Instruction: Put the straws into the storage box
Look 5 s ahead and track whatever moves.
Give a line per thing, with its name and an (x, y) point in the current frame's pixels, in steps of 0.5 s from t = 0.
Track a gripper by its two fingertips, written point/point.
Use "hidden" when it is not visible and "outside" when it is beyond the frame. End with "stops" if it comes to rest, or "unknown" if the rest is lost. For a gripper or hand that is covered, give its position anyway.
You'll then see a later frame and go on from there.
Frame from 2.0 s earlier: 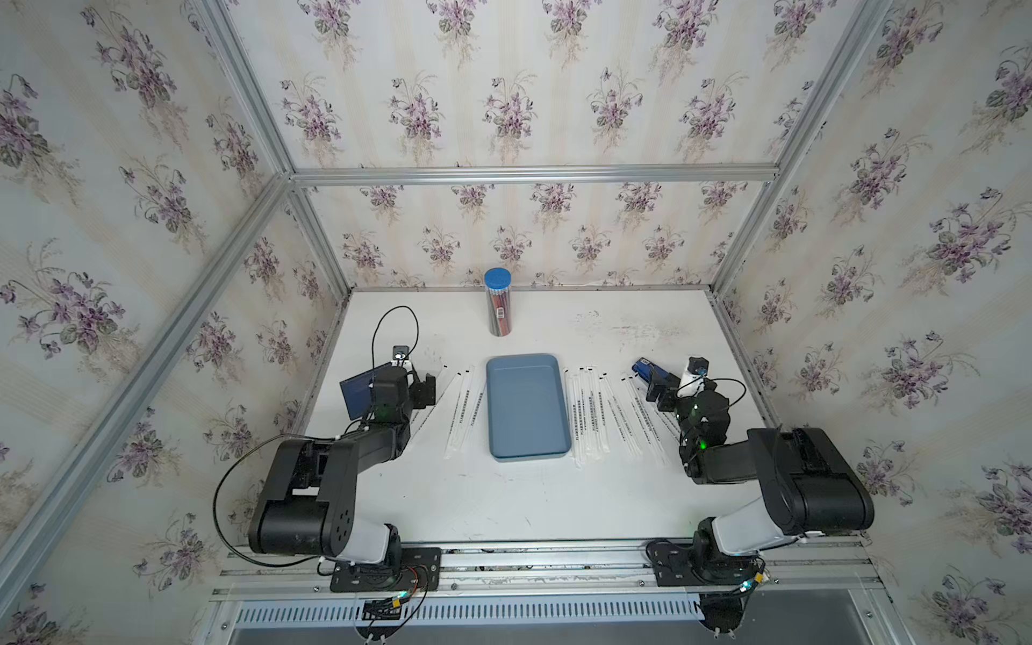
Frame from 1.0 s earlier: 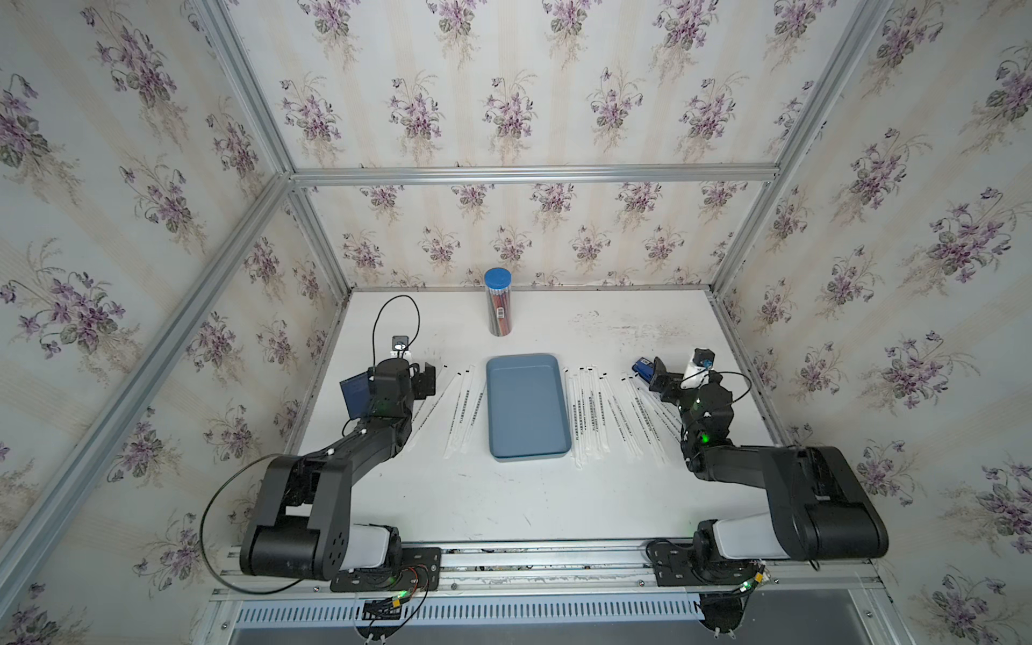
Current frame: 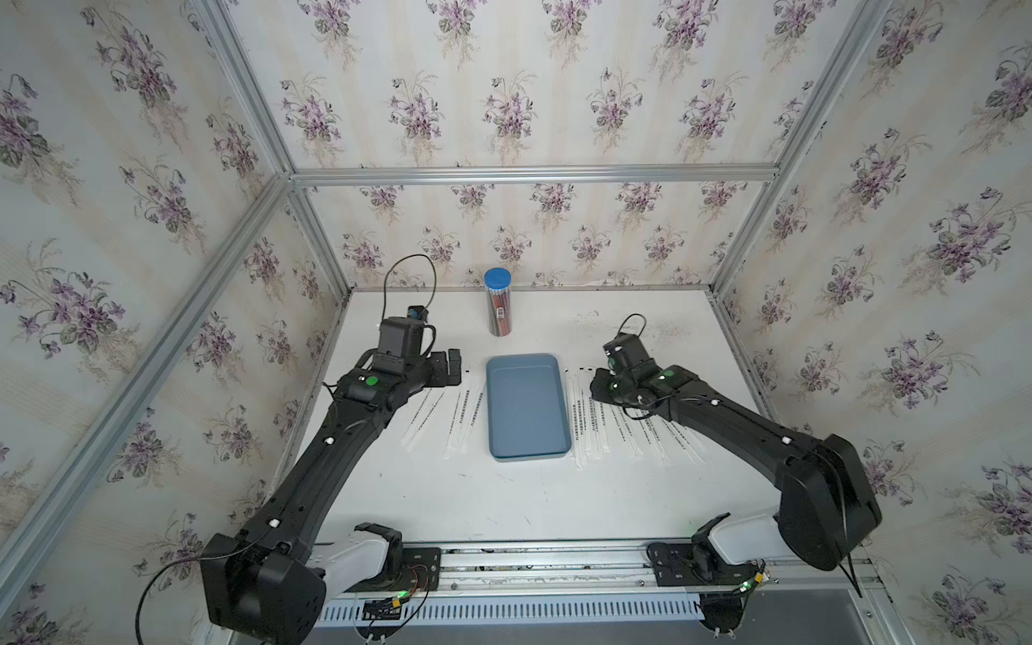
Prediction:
paper-wrapped straw: (603, 413) (603, 413) (603, 413) (603, 413) (601, 408) (560, 400) (536, 404) (517, 408) (498, 413) stops
robot's left gripper: (416, 361)/(459, 360) (445, 373)/(486, 376) (447, 368)/(488, 371) (446, 368)/(487, 371) (439, 370)/(481, 372) (432, 384)/(473, 383) (421, 387)/(463, 384) (418, 388)/(460, 384) (419, 388)/(461, 385) (419, 381)/(461, 378) (444, 415)/(463, 413)
robot's right gripper: (592, 386)/(606, 389) (592, 403)/(603, 406) (597, 405)/(608, 407) (600, 403)/(606, 404) (600, 397)/(604, 397) (556, 382)/(560, 382) (505, 397)/(509, 397) (497, 406)/(501, 406) (493, 407)/(500, 407) (486, 397)/(501, 398) (515, 380)/(531, 382)

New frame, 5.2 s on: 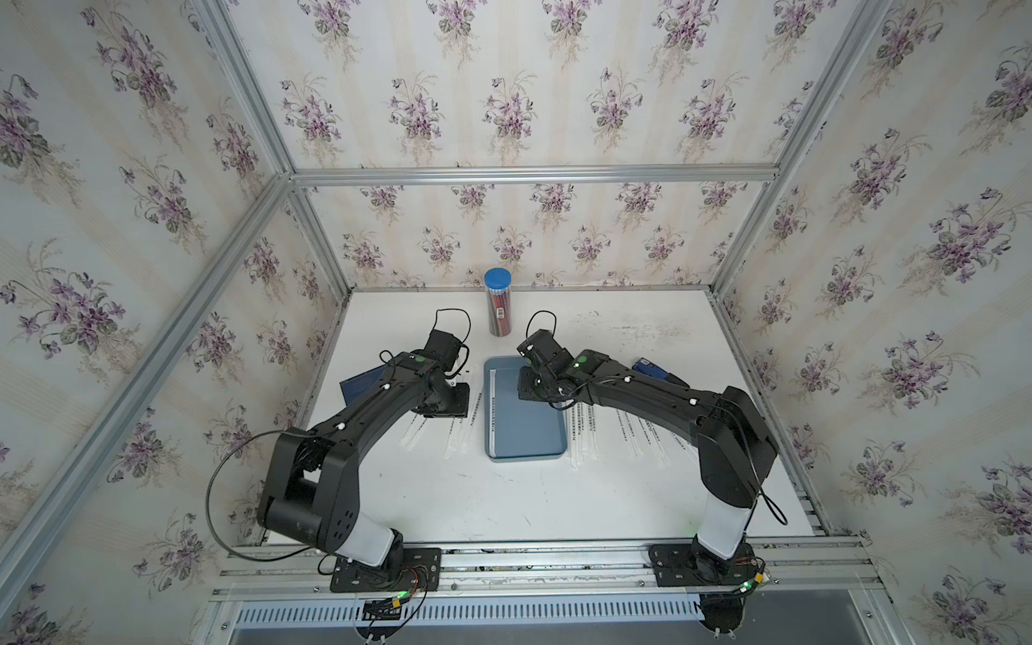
robot's left gripper: (447, 411)/(467, 410) (453, 402)/(472, 405) (456, 407)/(470, 409) (460, 411)/(469, 412) (455, 401)/(465, 403) (437, 380)/(467, 383) (439, 379)/(473, 379) (443, 380)/(476, 380) stops
robot's right gripper: (519, 387)/(535, 388) (526, 384)/(542, 386) (533, 383)/(551, 386) (535, 386)/(553, 389) (535, 386)/(552, 389) (588, 396)/(604, 398) (590, 407)/(597, 408) stops

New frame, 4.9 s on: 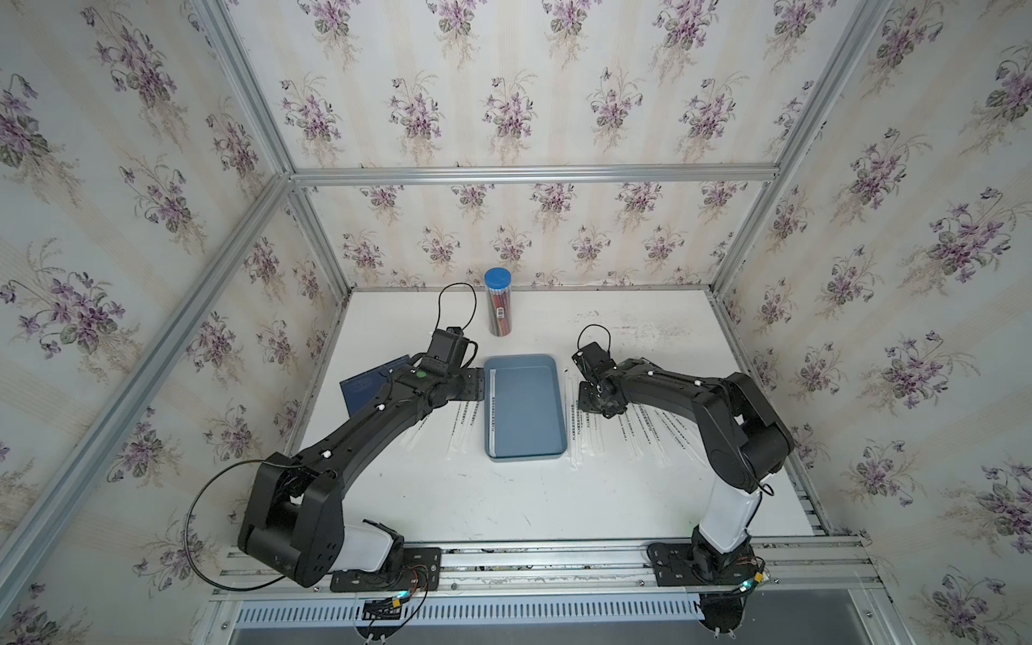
paper-wrapped straw: (593, 413) (597, 409) (557, 403) (509, 406) (503, 413) stops
robot's left gripper: (449, 382)/(482, 383) (448, 382)/(481, 383) (440, 388)/(473, 388) (435, 398)/(467, 396) (436, 395)/(468, 393) (436, 395)/(468, 392) (431, 387)/(466, 384) (408, 398)/(448, 388) (435, 401)/(474, 399) (435, 405)/(466, 405) (427, 406)/(446, 408)
robot's right gripper: (591, 405)/(598, 406) (598, 404)/(599, 405) (545, 383)/(547, 383) (505, 395)/(507, 395) (499, 406)/(502, 406) (497, 405)/(501, 405) (506, 390)/(516, 391) (575, 406)/(585, 407) (582, 407)/(590, 408) (584, 397)/(594, 398) (585, 393)/(595, 394)

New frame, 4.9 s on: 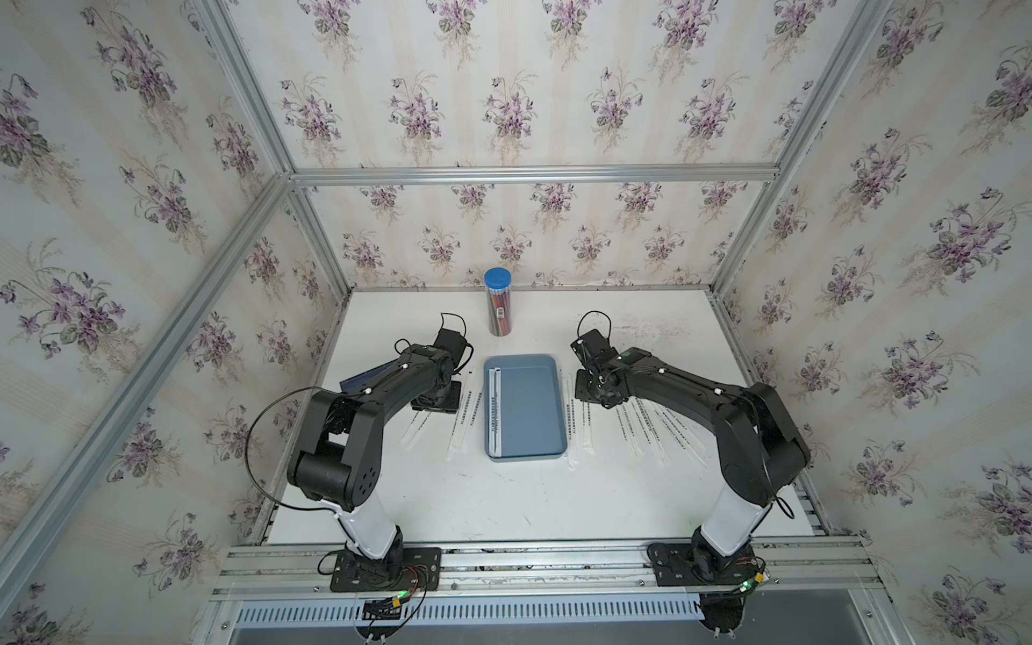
paper-wrapped straw: (432, 410) (432, 410) (436, 411) (438, 411) (481, 406) (511, 411) (506, 411) stops
robot's left gripper: (427, 406)/(447, 408) (426, 406)/(443, 407) (434, 411)/(444, 411) (439, 408)/(443, 408) (489, 392)/(490, 392) (515, 402)/(516, 402) (507, 408)/(508, 407) (503, 406)/(507, 406) (502, 392)/(517, 392) (406, 396)/(436, 394) (412, 402)/(428, 400)

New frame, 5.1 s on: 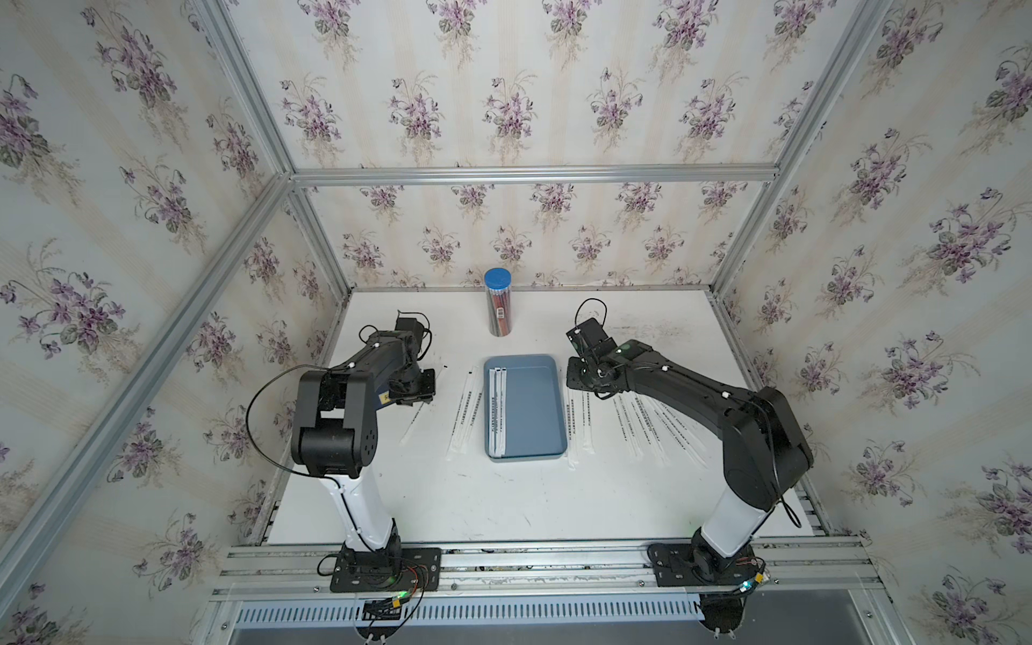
paper-wrapped straw: (423, 405) (423, 406) (435, 405) (492, 409) (516, 409) stops
robot's left gripper: (415, 404)/(429, 402) (421, 407)/(429, 406) (435, 409)/(436, 409) (497, 404)/(498, 404) (517, 408)/(518, 408) (512, 413)/(514, 413) (508, 413)/(514, 413) (498, 391)/(514, 390) (417, 371)/(461, 375) (427, 372)/(470, 372) (433, 375)/(476, 375)
robot's right gripper: (572, 378)/(585, 380) (572, 378)/(585, 380) (572, 376)/(584, 378) (574, 375)/(585, 377) (577, 377)/(588, 379) (576, 377)/(586, 379) (576, 377)/(586, 379) (578, 383)/(587, 384) (585, 398)/(595, 399) stops

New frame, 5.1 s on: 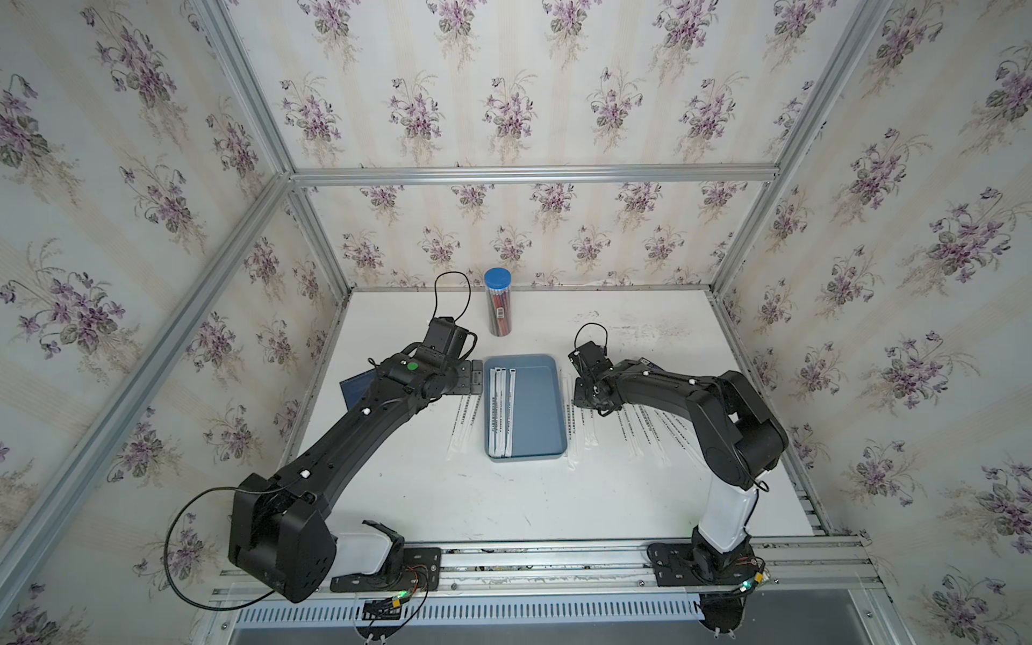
paper-wrapped straw: (589, 410) (590, 403) (529, 402) (521, 405) stops
robot's left gripper: (433, 376)/(476, 376) (434, 379)/(477, 379) (430, 390)/(471, 387) (427, 394)/(467, 389) (430, 396)/(470, 390) (433, 397)/(472, 392) (433, 397)/(472, 391) (433, 395)/(472, 389) (430, 384)/(470, 378) (439, 391)/(480, 388) (438, 391)/(479, 388)
robot's right gripper: (588, 400)/(592, 401) (590, 390)/(594, 390) (526, 389)/(530, 389) (527, 403)/(530, 403) (523, 403)/(527, 404) (514, 403)/(518, 403) (516, 405)/(519, 405) (512, 403)/(520, 403) (559, 385)/(569, 387) (578, 399)/(589, 401) (580, 400)/(585, 401)

